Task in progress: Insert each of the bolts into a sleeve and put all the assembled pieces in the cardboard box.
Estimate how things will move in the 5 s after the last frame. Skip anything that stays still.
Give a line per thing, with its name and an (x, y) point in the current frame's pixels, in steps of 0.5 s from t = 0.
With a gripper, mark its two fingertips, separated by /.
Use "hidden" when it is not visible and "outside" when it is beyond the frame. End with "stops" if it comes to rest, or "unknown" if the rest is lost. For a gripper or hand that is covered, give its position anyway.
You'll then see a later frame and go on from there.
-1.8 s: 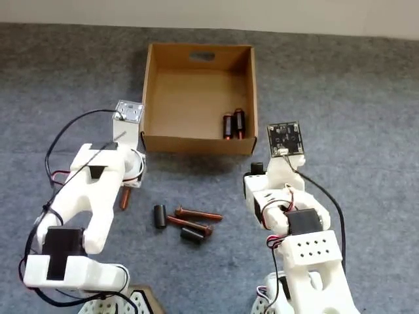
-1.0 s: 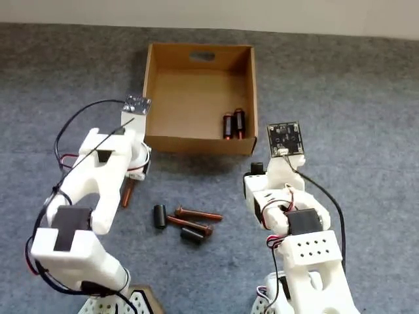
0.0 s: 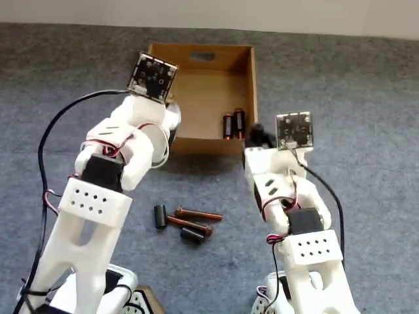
copper bolt: (164, 116) (168, 77) (193, 89) (219, 101) (219, 106) (219, 103) (224, 105) (224, 111) (222, 118) (220, 126) (218, 135)
black sleeve: (257, 134) (230, 122) (228, 129) (227, 135) hidden hidden hidden hidden hidden hidden (217, 143)
left gripper: (162, 105)/(172, 107) (164, 64)/(179, 65) (189, 77)/(205, 78) (214, 90)/(230, 92) (215, 94)/(230, 96) (215, 91)/(231, 93) (221, 93)/(237, 95) (220, 99)/(235, 101) (217, 108)/(232, 110) (213, 115)/(229, 118) (206, 123)/(224, 128)
right gripper: (249, 136)/(265, 133) (221, 124)/(240, 118) (220, 130)/(237, 124) (218, 137)/(234, 130) (218, 137)/(234, 130) (218, 137)/(234, 130) (219, 137)/(236, 130) (218, 138)/(234, 132) (215, 141)/(232, 134) (213, 142)/(229, 136) (210, 143)/(227, 136)

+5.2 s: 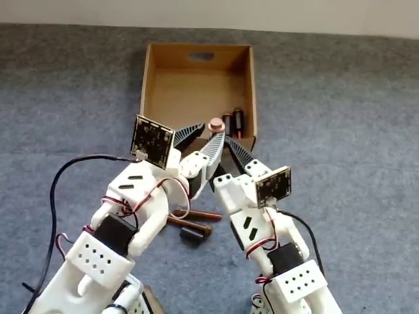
copper bolt: (217, 139) (219, 140) (218, 144) (218, 145) (216, 136) (197, 89) (206, 95) (210, 113) (212, 121) (215, 124) (217, 126)
black sleeve: (217, 143) (219, 143) (218, 145) (218, 145) (216, 137) (197, 88) hidden hidden hidden hidden (217, 126)
left gripper: (204, 126)/(223, 132) (196, 130)/(217, 135) (161, 121)/(187, 125) (136, 129)/(162, 132) (117, 145)/(141, 147) (118, 162)/(140, 163) stops
right gripper: (209, 143)/(226, 137) (209, 143)/(227, 136) (208, 144)/(226, 138) (208, 145)/(226, 139) (206, 137)/(224, 131) (189, 91)/(205, 86) (199, 97)/(213, 94) (203, 113)/(217, 111) (206, 121)/(219, 119) (208, 124)/(222, 122) (210, 126)/(225, 124)

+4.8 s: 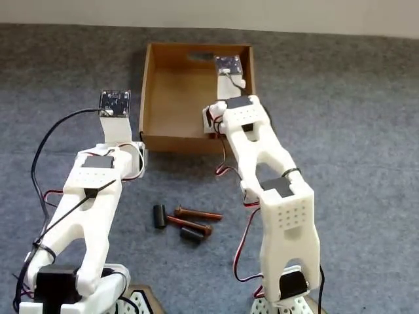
left gripper: (117, 164)/(139, 165) (117, 164)/(139, 165) (117, 164)/(139, 165) (117, 164)/(139, 165) (117, 164)/(139, 165) (111, 166)/(133, 164) (85, 172)/(104, 161) (77, 173)/(95, 160) stops
right gripper: (210, 126)/(223, 124) (210, 128)/(227, 125) (213, 105)/(230, 103) (223, 70)/(243, 69) (223, 70)/(244, 69) (206, 158)/(224, 153) (190, 225)/(203, 213) (187, 241)/(197, 225) (187, 244)/(196, 227) (188, 243)/(195, 229) (187, 240)/(194, 228)

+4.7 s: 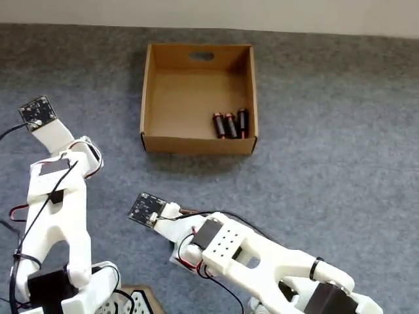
left gripper: (77, 173)/(95, 160) (77, 173)/(95, 160) (77, 173)/(95, 160) (77, 173)/(95, 160) (77, 173)/(95, 160) (77, 173)/(95, 160) (77, 173)/(95, 160) (77, 173)/(95, 160) (103, 177)/(121, 170) (128, 181)/(148, 180) (153, 185)/(174, 190)
right gripper: (188, 242)/(194, 230) (186, 239)/(193, 227) (185, 236)/(192, 224) (213, 223)/(223, 216) (242, 211)/(255, 207) (253, 205)/(268, 203) (253, 204)/(270, 201) (251, 211)/(267, 207) (252, 210)/(268, 207) stops

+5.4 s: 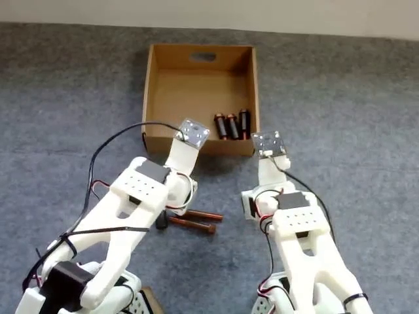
copper bolt: (198, 214) (198, 214) (198, 214) (198, 214) (199, 212) (201, 206) stops
left gripper: (165, 198)/(184, 205) (166, 201)/(183, 209) (171, 204)/(185, 212) (174, 208)/(187, 215) (172, 207)/(185, 212) (168, 198)/(183, 202) (174, 204)/(189, 207) (181, 209)/(195, 210) (178, 196)/(194, 190) (180, 189)/(197, 182) (181, 197)/(203, 193)

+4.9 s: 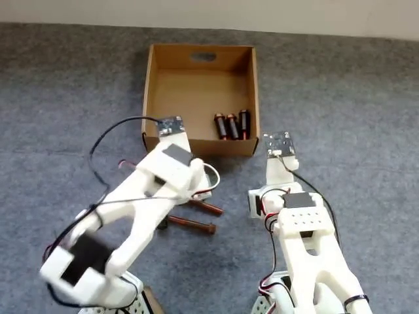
copper bolt: (201, 205) (202, 203) (197, 204) (193, 204) (186, 204) (182, 202) stops
left gripper: (181, 196)/(202, 192) (183, 200)/(206, 197) (184, 197)/(204, 197) (185, 195)/(203, 197) (182, 193)/(200, 197) (178, 192)/(197, 197) (180, 189)/(196, 194) (180, 187)/(194, 193) (178, 186)/(192, 192) stops

